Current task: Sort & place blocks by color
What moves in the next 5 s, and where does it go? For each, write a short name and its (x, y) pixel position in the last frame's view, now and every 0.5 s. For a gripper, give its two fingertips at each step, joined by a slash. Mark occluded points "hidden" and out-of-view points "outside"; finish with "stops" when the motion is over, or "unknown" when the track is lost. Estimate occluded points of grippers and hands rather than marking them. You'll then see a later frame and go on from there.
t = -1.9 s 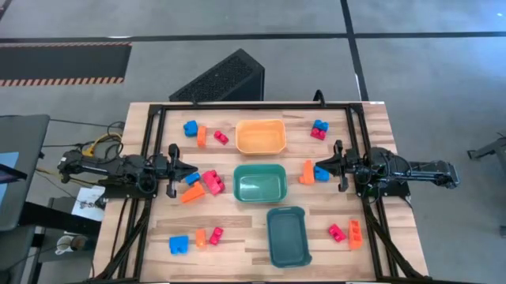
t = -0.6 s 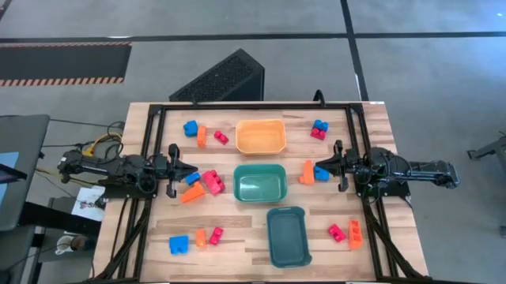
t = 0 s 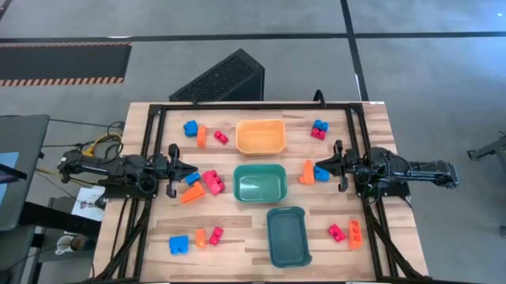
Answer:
robot's right gripper: (316, 165)/(316, 164) (316, 165)/(316, 164) (316, 165)/(316, 164) (316, 165)/(316, 164) (317, 164)/(316, 162) (324, 156)/(324, 154) (329, 152)/(329, 151) (331, 134)/(332, 132) (328, 141)/(332, 131) (320, 152)/(325, 141) (320, 164)/(326, 153)

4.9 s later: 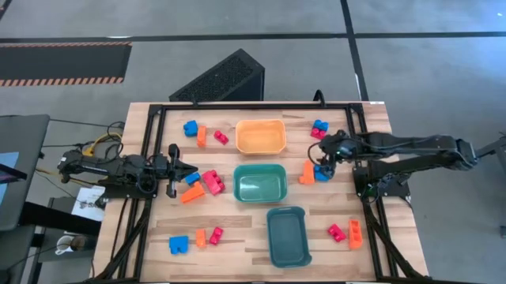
robot's right gripper: (317, 161)/(322, 151) (333, 163)/(340, 153) (328, 171)/(335, 159) (326, 177)/(331, 159) (324, 177)/(328, 160) (325, 180)/(328, 163) (319, 175)/(324, 160) (313, 171)/(320, 157) (315, 175)/(322, 161) (318, 175)/(326, 160) (321, 168)/(335, 159)

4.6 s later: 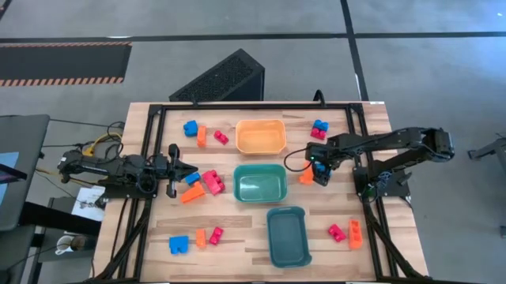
blue building block: (321, 172) (322, 171) (323, 171) (323, 170) (333, 169) (342, 167) (344, 166) (345, 165) (342, 164) (339, 163) (335, 162)
robot's right gripper: (321, 175)/(330, 160) (320, 169)/(335, 161) (320, 170)/(330, 165) (324, 167)/(328, 165) (328, 161)/(330, 160) (332, 167)/(344, 162) (336, 174)/(349, 166) (339, 168)/(352, 161) (357, 166)/(364, 159) (349, 168)/(354, 162) (339, 164)/(344, 158)

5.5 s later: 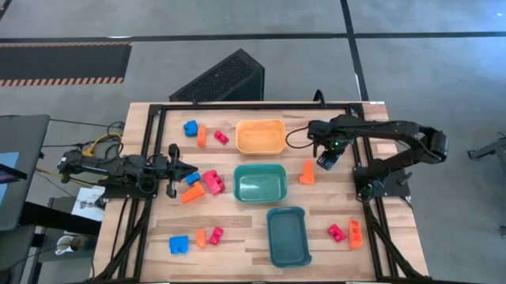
blue building block: (331, 159) (330, 159) (330, 159) (327, 159) (329, 158) (327, 155) (305, 162) (283, 168) (272, 177) (267, 186) (269, 188)
robot's right gripper: (331, 159)/(337, 151) (330, 164)/(342, 151) (328, 166)/(341, 154) (324, 166)/(336, 155) (327, 165)/(336, 157) (321, 161)/(330, 153) (291, 159)/(297, 149) (274, 174)/(278, 162) (269, 181)/(272, 169) (268, 183)/(273, 167) (255, 174)/(256, 155)

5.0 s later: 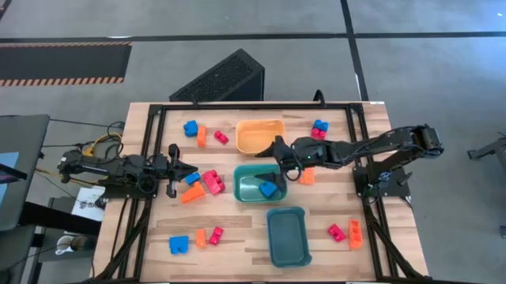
robot's left gripper: (198, 170)/(198, 170) (198, 170)/(198, 170) (198, 170)/(198, 170) (198, 170)/(198, 170) (198, 170)/(198, 170) (197, 169)/(197, 169) (197, 165)/(197, 165) (200, 158)/(203, 171) (201, 169)/(203, 183) (188, 186)/(191, 200) (184, 188)/(188, 202)
robot's right gripper: (255, 174)/(256, 155) (254, 160)/(257, 140) (279, 143)/(283, 124) (288, 139)/(292, 119) (306, 143)/(306, 120) (296, 147)/(296, 124) (295, 153)/(294, 130) stops

